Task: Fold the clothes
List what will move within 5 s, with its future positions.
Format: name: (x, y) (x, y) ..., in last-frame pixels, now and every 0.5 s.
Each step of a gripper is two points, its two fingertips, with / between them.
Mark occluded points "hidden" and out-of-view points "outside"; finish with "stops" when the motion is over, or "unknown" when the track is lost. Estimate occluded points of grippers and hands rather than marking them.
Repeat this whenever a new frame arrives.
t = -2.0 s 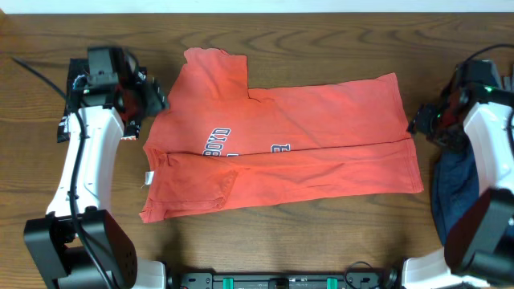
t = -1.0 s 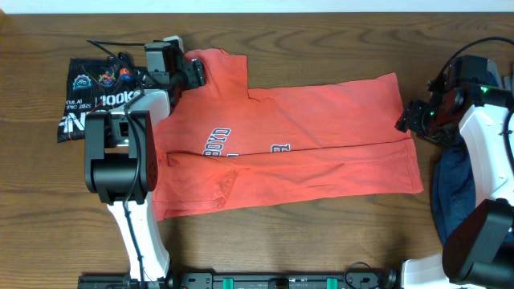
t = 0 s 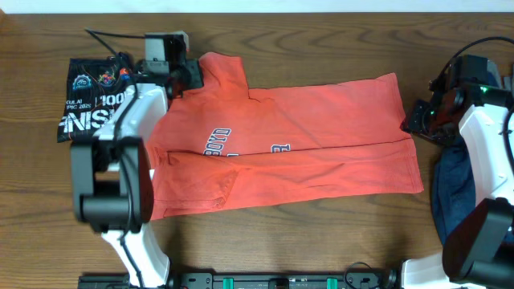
red t-shirt: (274, 144) (274, 144) (275, 145) (275, 146) (275, 147) (279, 158) (277, 171) stops
robot's left gripper: (194, 70)/(195, 70) (193, 88)/(194, 88) (193, 93)/(194, 93) (193, 95)/(194, 95) (183, 91)/(184, 91) (159, 121)/(160, 121) (162, 159)/(163, 158) (159, 172)/(162, 171) (155, 171)/(163, 167) (166, 162)/(182, 157) (166, 162)/(182, 157)
robot's right gripper: (402, 125)/(419, 133) (393, 98)/(412, 105) (383, 71)/(401, 77) (386, 73)/(394, 76) (397, 84)/(397, 84) (425, 106)/(425, 106) (437, 133)/(437, 133) (430, 153)/(436, 155) (429, 153)/(439, 156) (420, 159)/(432, 163) (402, 162)/(427, 172)

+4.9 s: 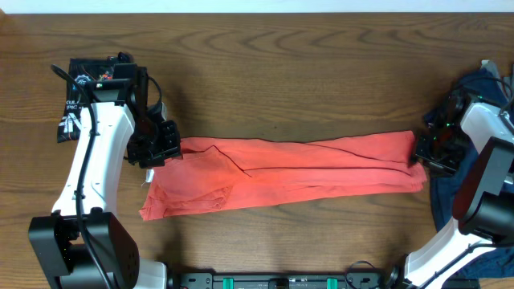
red t-shirt: (277, 172) (276, 171) (277, 171) (276, 171) (273, 171) (269, 172) (264, 172) (259, 173) stops
robot's left gripper: (166, 162)/(182, 157) (166, 162)/(182, 157) (166, 161)/(182, 155) (166, 160)/(182, 155) (166, 160)/(182, 155) (166, 159)/(182, 154) (166, 159)/(182, 154) (166, 159)/(182, 154) (166, 160)/(182, 154) (166, 160)/(182, 154) (155, 162)/(186, 153)
robot's right gripper: (406, 164)/(429, 174) (398, 161)/(422, 171) (395, 151)/(420, 162) (400, 164)/(409, 168) (420, 150)/(420, 150) (386, 143)/(386, 143) (323, 149)/(323, 149) (309, 156)/(309, 156) (302, 160)/(304, 160) (288, 164)/(299, 161) (311, 150)/(327, 148)

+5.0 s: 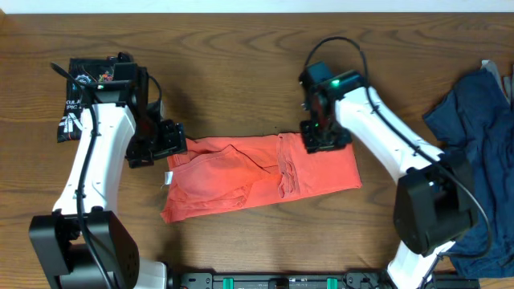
red t-shirt: (258, 172) (258, 172) (257, 171) (240, 169) (233, 168) (254, 168) (259, 165) (259, 164) (259, 166) (259, 171) (259, 173)
robot's left gripper: (155, 162)/(186, 153) (165, 183)/(194, 175) (182, 182)/(188, 180) (151, 171)/(152, 170) (191, 145)/(193, 144) (268, 145)/(269, 145) (266, 150)/(289, 150) (198, 110)/(220, 102) (216, 134)/(238, 129) (209, 161)/(230, 157) (206, 169)/(226, 166)
robot's right gripper: (309, 151)/(324, 150) (324, 143)/(342, 143) (324, 143)/(342, 143) (344, 140)/(363, 141) (371, 135)/(391, 139) (372, 135)/(391, 138) (365, 134)/(385, 137) (293, 137)/(307, 133) (250, 169)/(262, 160) (293, 180)/(307, 172) (308, 165)/(322, 161)

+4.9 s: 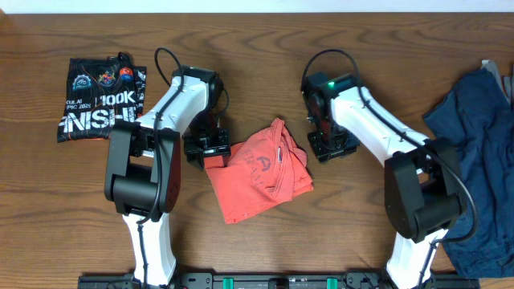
red t-shirt: (259, 173) (259, 173) (258, 174) (258, 174) (262, 171) (267, 167) (267, 167) (264, 166) (259, 165) (140, 81) (114, 86)
robot's left gripper: (205, 170)/(226, 167) (206, 166)/(227, 163) (206, 166)/(228, 163) (207, 165)/(228, 162) (207, 165)/(228, 162) (205, 128)/(234, 124) (237, 124)/(265, 124) (261, 151)/(277, 151) (253, 141)/(254, 141) (129, 61)/(131, 60) (51, 84)/(79, 61)
robot's right gripper: (321, 163)/(336, 158) (259, 189)/(270, 182) (264, 203)/(277, 194) (283, 190)/(284, 190) (316, 162)/(316, 162) (346, 154)/(359, 152) (343, 156)/(357, 154) (343, 158)/(357, 156) (345, 158)/(358, 156) (355, 156)/(368, 155) (355, 157)/(368, 156)

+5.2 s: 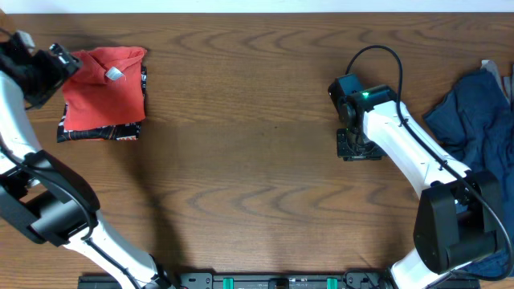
robot's left gripper: (58, 86)/(84, 62) (76, 70)/(109, 52) (91, 77)/(109, 66) (93, 79)/(106, 71) (92, 50)/(94, 49) (61, 59)/(82, 32) (117, 62)/(141, 42) (178, 133)/(214, 127) (162, 158)/(202, 153) (147, 150)/(191, 147) (137, 159)/(183, 158)
robot's right gripper: (355, 156)/(368, 156) (355, 160)/(368, 160) (355, 165)/(368, 165) (355, 166)/(369, 166) (355, 166)/(369, 166) (355, 166)/(369, 166) (330, 145)/(354, 148) (349, 140)/(379, 150) (355, 153)/(383, 163) (394, 152)/(437, 165) (397, 201)/(440, 217)

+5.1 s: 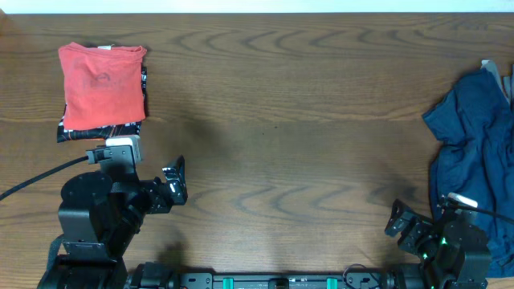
robot's left gripper: (137, 160)/(183, 158) (137, 160)/(183, 158) (137, 160)/(183, 158) (137, 160)/(183, 158) (137, 160)/(183, 158) (133, 170)/(180, 167) (140, 178)/(180, 173) (138, 169)/(178, 165) stops
robot's right gripper: (397, 201)/(440, 218) (399, 201)/(442, 218) (394, 165)/(440, 171) (382, 160)/(427, 161) stops

